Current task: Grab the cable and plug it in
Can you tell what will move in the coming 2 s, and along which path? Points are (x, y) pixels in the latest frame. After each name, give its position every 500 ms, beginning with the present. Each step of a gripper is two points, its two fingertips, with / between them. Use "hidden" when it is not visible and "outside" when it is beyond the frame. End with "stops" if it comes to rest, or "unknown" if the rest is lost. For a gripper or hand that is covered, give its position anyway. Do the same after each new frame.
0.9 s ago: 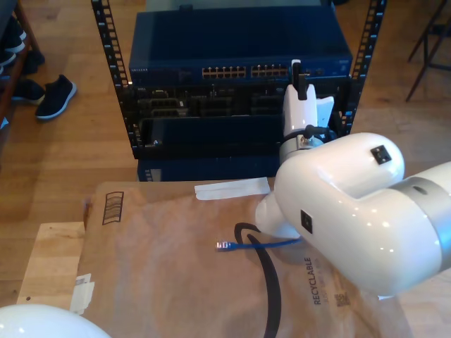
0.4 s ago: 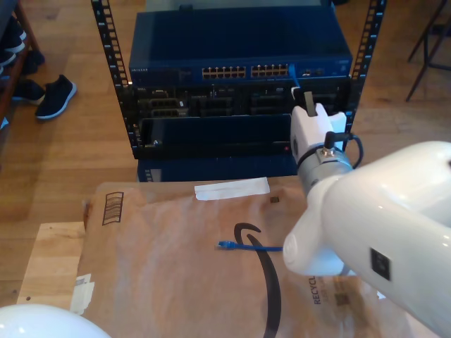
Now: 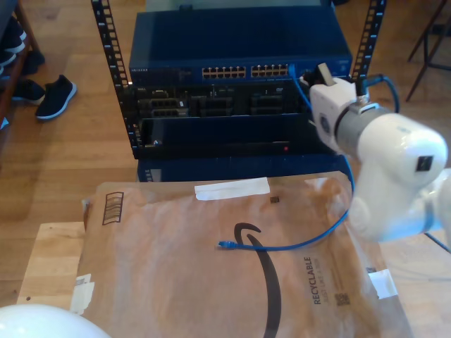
robot's right gripper: (311, 85)/(320, 119) (393, 125)/(422, 163) outside outside outside

